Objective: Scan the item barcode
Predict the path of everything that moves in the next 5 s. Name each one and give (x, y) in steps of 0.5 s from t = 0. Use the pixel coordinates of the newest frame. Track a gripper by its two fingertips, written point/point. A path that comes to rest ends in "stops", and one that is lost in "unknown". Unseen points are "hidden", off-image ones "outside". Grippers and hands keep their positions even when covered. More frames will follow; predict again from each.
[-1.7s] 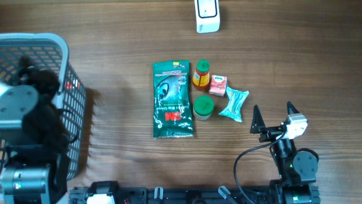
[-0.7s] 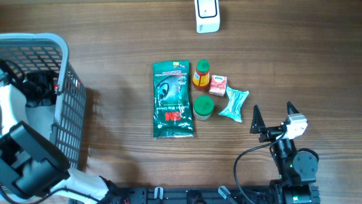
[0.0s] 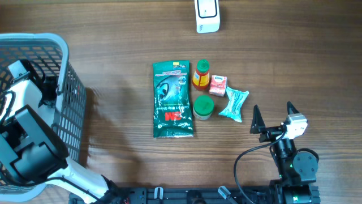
red stick sachet: hidden hidden (149, 59) (243, 67) (250, 81) (252, 98) stops
robot's left gripper: (75, 92)/(75, 92) (34, 63)/(34, 63) (197, 57)/(197, 57) (243, 95)/(244, 95) (251, 86)/(251, 86) (239, 85)/(241, 86) (152, 52)/(153, 52) (54, 153)/(94, 143) (57, 154)/(95, 144) (44, 163)/(80, 142) (44, 162)/(80, 142)
robot's right gripper: (256, 106)/(286, 102) (256, 106)/(286, 102) (256, 106)/(286, 102) (256, 106)/(286, 102) (256, 106)/(286, 102) (256, 106)/(286, 102) (256, 106)/(286, 102) (256, 106)/(286, 102) (256, 106)/(284, 103) (252, 110)/(272, 111) (235, 96)/(252, 107)

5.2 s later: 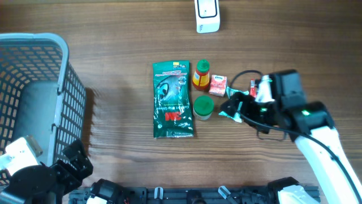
jar with green lid: (204, 108) (204, 108) (204, 109) (217, 119) (219, 119) (218, 120) (217, 121) (215, 121) (215, 122) (214, 133) (223, 140)
robot's right gripper: (221, 107)/(244, 119) (198, 97)/(221, 110) (196, 103)/(212, 113) (209, 120)/(233, 115) (217, 100)/(237, 121) (217, 109)/(225, 125) (205, 116)/(232, 114) (208, 105)/(227, 126) (212, 115)/(222, 132) (201, 121)/(213, 134) (207, 139)/(221, 150)

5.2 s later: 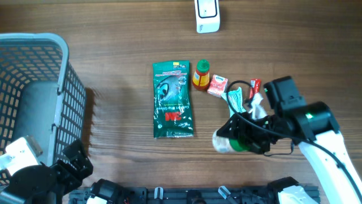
jar with green lid: (231, 142) (231, 69) (232, 10) hidden hidden hidden (301, 83) (299, 81) (296, 77) (305, 86) (320, 95)
robot's right gripper: (218, 135)/(232, 144) (246, 48)/(264, 55) (215, 3)/(231, 0) outside outside (324, 49)/(333, 65) (301, 75)/(307, 90) (330, 66)/(338, 88) (297, 61)/(313, 83) (314, 75)/(326, 91) (343, 59)/(360, 83)

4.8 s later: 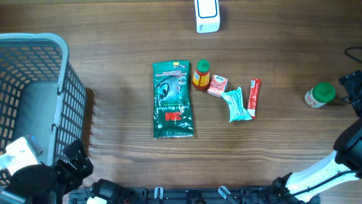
red stick sachet: (253, 99) (253, 99) (252, 97) (252, 95) (238, 91) (228, 70) (228, 6) hidden (218, 7) hidden hidden
robot's right gripper: (348, 85)/(361, 109) (270, 43)/(292, 56) (247, 101)/(263, 107) (247, 105)/(247, 105) (243, 100)/(243, 100) (236, 78)/(236, 78) (237, 23)/(237, 23) (233, 7)/(233, 7) (231, 10)/(231, 10) outside outside

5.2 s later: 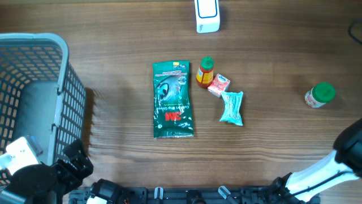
small teal packet: (232, 108) (232, 108) (232, 108) (228, 108) (211, 113) (194, 112) (188, 109) (223, 93) (236, 30) (207, 7) hidden
robot's right gripper: outside (360, 46)/outside (229, 83)/(251, 87) (223, 103)/(236, 103) (231, 109)/(232, 109) (186, 111)/(187, 111) (181, 101)/(182, 102) (224, 101)/(225, 101) (241, 21)/(242, 22) outside outside

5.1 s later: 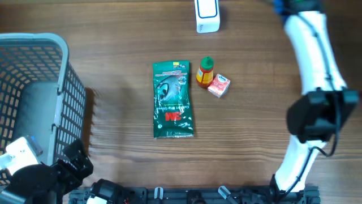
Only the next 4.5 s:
small red tissue pack: (219, 86) (219, 86) (219, 86) (219, 86) (219, 86) (218, 86) (219, 99) (221, 106) (229, 79) (227, 32)
robot's right gripper: outside outside outside (248, 52)/(268, 71) (220, 80)/(230, 90) (221, 90)/(222, 90) (227, 105)/(227, 106) (225, 116)/(225, 116) (238, 83)/(238, 83) (230, 25)/(231, 25)

